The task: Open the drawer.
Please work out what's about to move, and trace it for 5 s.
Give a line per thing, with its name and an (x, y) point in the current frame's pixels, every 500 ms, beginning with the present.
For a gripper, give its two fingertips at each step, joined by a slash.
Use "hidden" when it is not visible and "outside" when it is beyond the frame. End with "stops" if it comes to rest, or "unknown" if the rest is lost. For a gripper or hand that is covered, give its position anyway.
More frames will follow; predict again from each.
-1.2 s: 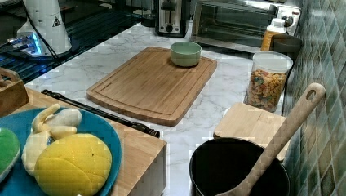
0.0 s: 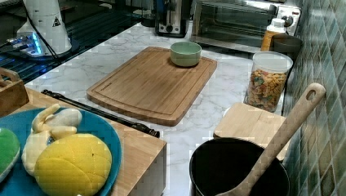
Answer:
black robot gripper: (162, 24)/(185, 19) (136, 43)/(163, 38) (115, 60)/(145, 52) (97, 75)/(130, 65) (88, 90)/(122, 78) (80, 104)/(114, 91) (82, 107)/(118, 94) (88, 109)/(124, 95) (94, 116)/(127, 104) (99, 122)/(130, 112) (100, 120)/(130, 110)

